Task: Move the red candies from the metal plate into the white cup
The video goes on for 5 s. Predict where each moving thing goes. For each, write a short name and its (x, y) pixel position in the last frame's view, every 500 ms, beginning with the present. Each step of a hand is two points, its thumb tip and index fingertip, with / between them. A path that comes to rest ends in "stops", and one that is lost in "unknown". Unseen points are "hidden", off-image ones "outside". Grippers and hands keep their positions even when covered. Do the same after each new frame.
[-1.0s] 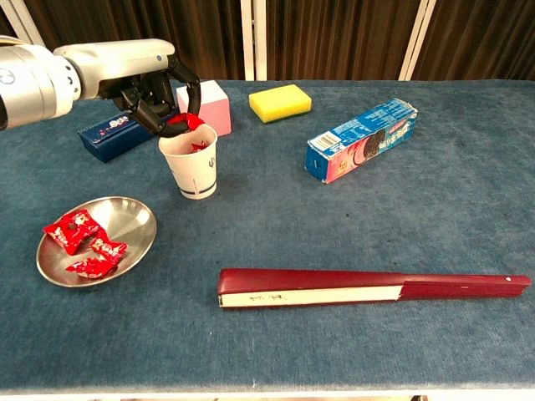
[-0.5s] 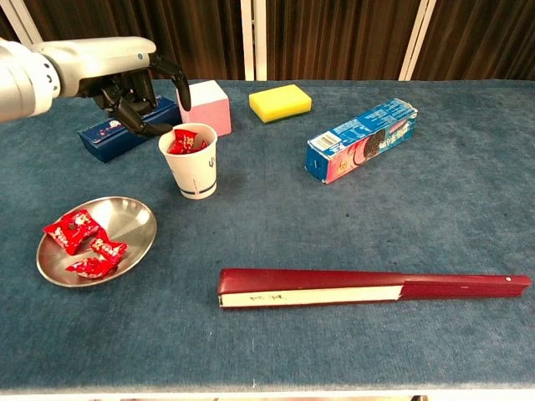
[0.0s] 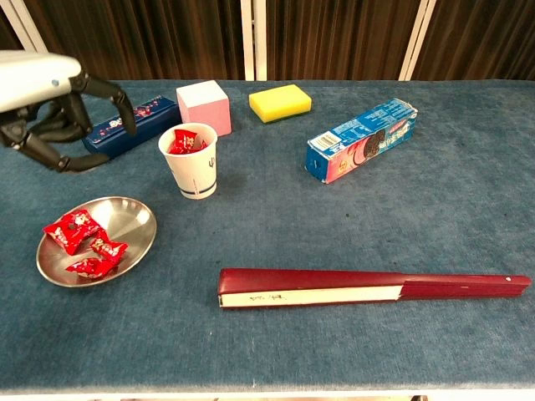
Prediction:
red wrapped candy: (108, 247) (108, 247) (109, 248) (104, 249) (121, 190) (169, 127) (185, 134) (181, 147) stops
robot hand: (108, 158)/(132, 134) (97, 249)/(123, 221) (99, 254)/(119, 231) (98, 258)/(108, 241) (118, 200)/(120, 183) (166, 136)/(169, 120) (173, 132)/(181, 120) (130, 139)/(145, 120) (66, 214)/(87, 184) (81, 274)/(105, 237) (87, 274)/(108, 241)

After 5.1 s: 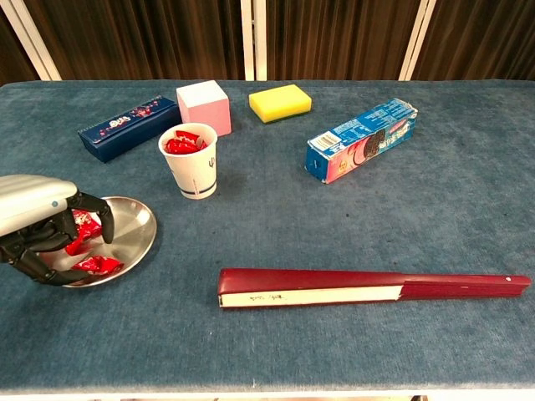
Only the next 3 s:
red wrapped candy: (98, 266) (100, 263) (95, 230) (149, 139) (183, 123) (188, 132) (195, 136)
robot hand: (88, 274)/(108, 241) (95, 271)/(102, 252) (95, 238)/(99, 220) (150, 147)/(150, 129) (180, 127)/(183, 113) (128, 121)/(130, 106) (37, 103)/(31, 80)

